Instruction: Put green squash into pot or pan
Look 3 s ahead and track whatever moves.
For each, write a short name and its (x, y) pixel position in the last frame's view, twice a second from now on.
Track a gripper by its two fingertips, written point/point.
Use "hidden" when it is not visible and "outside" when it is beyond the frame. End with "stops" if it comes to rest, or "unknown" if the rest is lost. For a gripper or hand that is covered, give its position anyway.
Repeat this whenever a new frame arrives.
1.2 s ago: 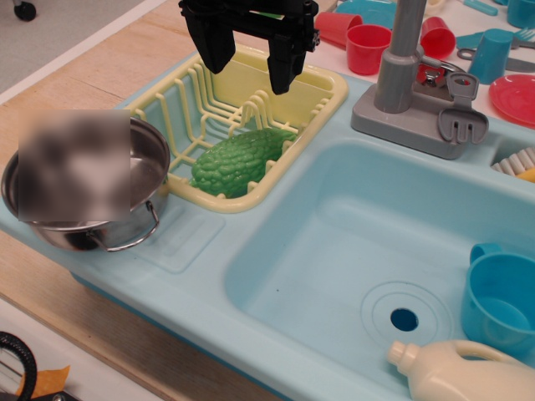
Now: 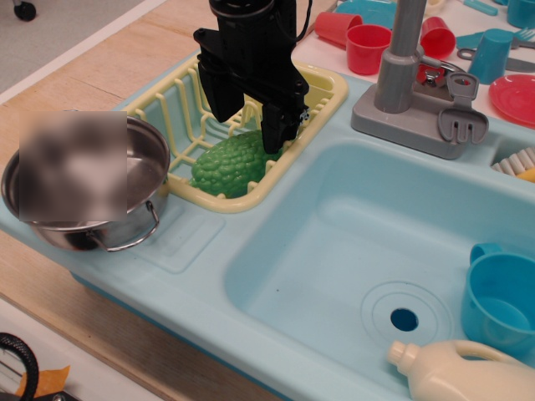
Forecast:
green bumpy squash: (238, 161) (237, 161) (233, 160) (213, 105) (171, 63) (114, 98) (79, 124)
black robot gripper: (223, 120)/(272, 153) (221, 139)/(269, 165) (222, 148)/(267, 170) (204, 91)/(255, 118) (161, 46)/(222, 77) (101, 76)/(171, 106) (65, 99)/(139, 128)

